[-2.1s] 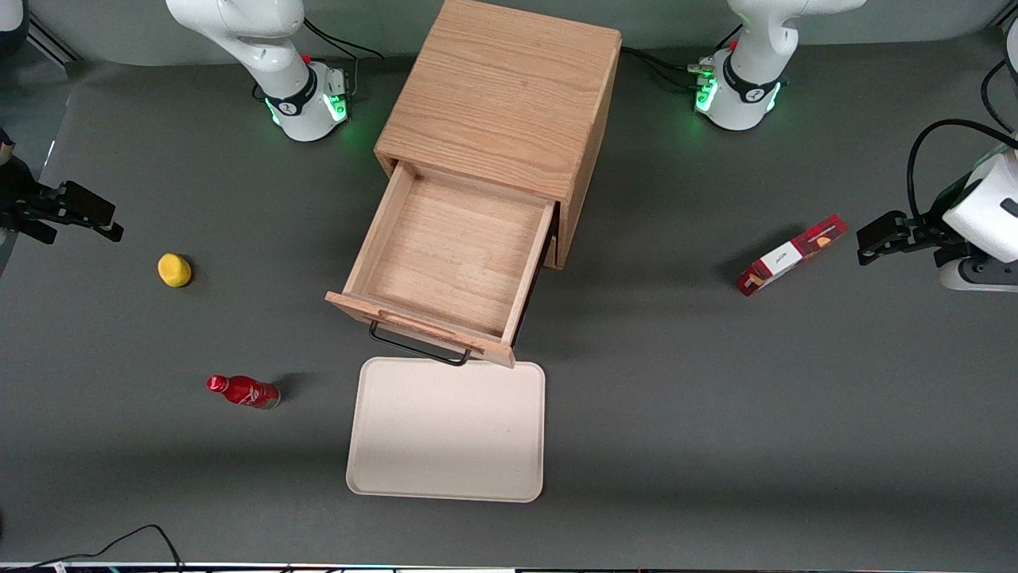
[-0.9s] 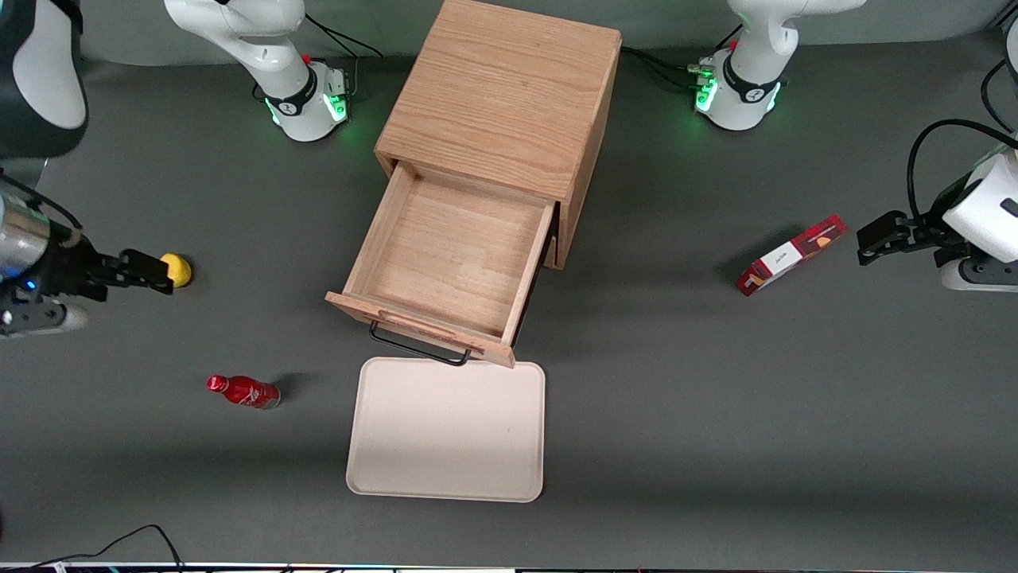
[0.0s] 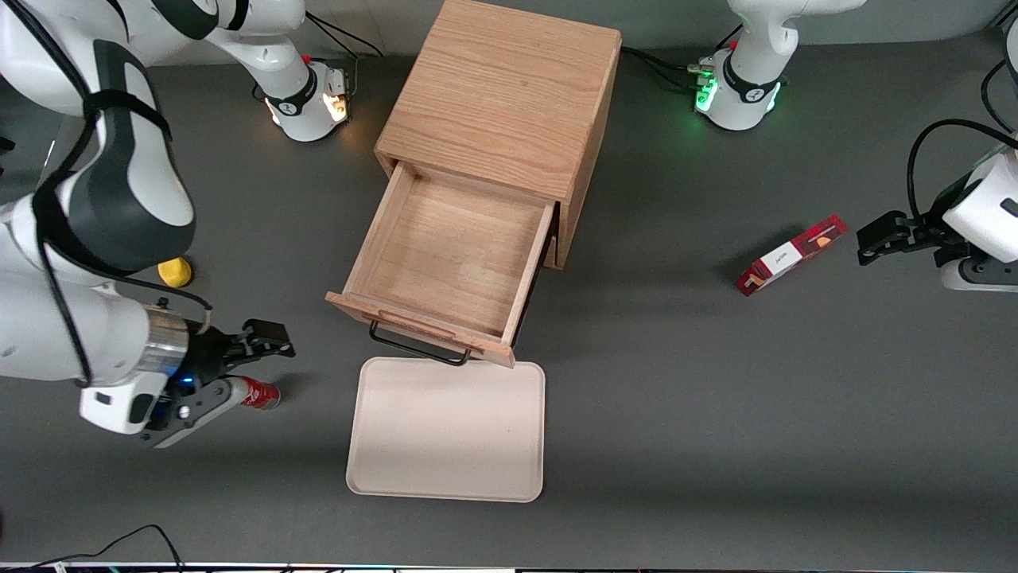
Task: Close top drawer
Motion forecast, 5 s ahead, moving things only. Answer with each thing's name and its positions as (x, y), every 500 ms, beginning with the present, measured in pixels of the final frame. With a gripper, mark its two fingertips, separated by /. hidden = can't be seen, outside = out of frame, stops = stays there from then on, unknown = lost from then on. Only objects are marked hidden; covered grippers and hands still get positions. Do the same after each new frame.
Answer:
wooden top drawer: (447, 264) (447, 264) (447, 264) (447, 264) (447, 264) (449, 260) (452, 253) (459, 234) (467, 213) (474, 192) (482, 171)
gripper: (240, 383)/(289, 352) (327, 385)/(367, 348) (375, 380)/(411, 343) (381, 381)/(416, 344) (385, 381)/(418, 344) (387, 378)/(421, 342) (393, 369)/(425, 332) (399, 348)/(430, 309) (410, 322)/(439, 283) (418, 302)/(446, 262) (429, 283)/(455, 242)

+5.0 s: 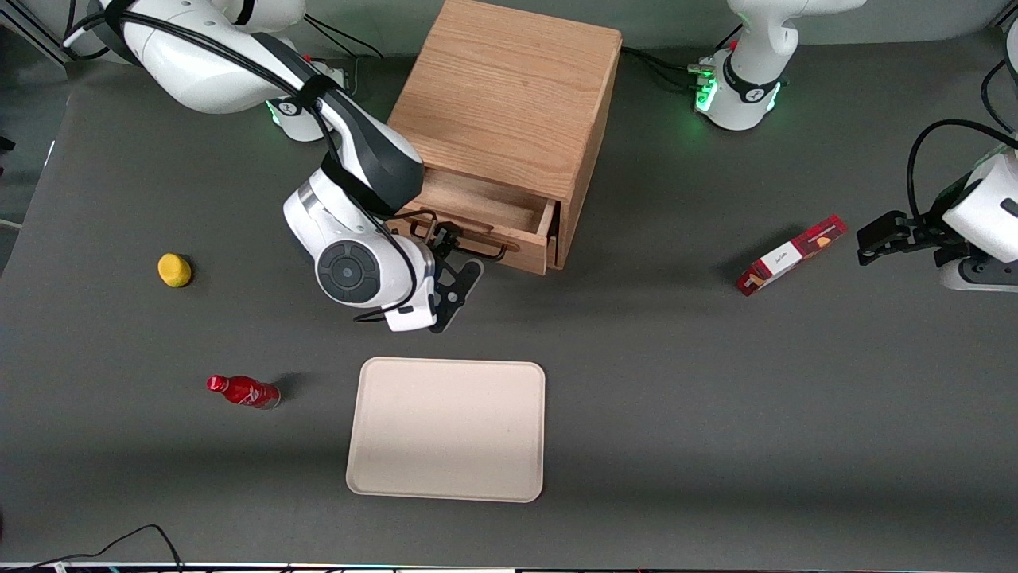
wooden top drawer: (482, 172) (488, 155) (493, 144) stops
gripper: (429, 284)/(455, 243) (435, 266)/(460, 225) (439, 249)/(464, 209) stops

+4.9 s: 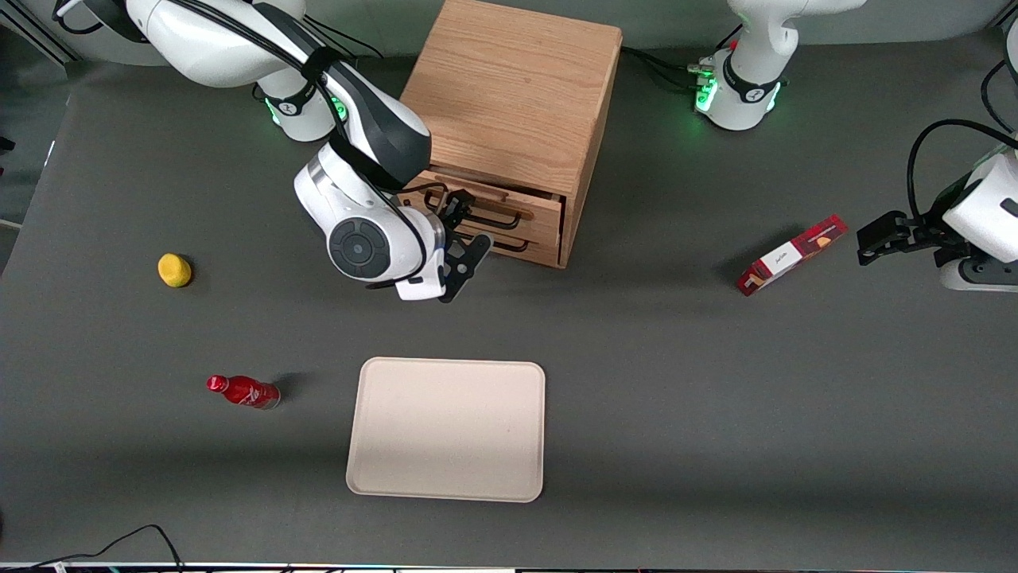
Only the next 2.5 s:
gripper: (440, 248)/(467, 209) (437, 251)/(465, 211) (436, 247)/(464, 205) (384, 280)/(421, 239) (225, 308)/(281, 278) (101, 295)/(163, 282)

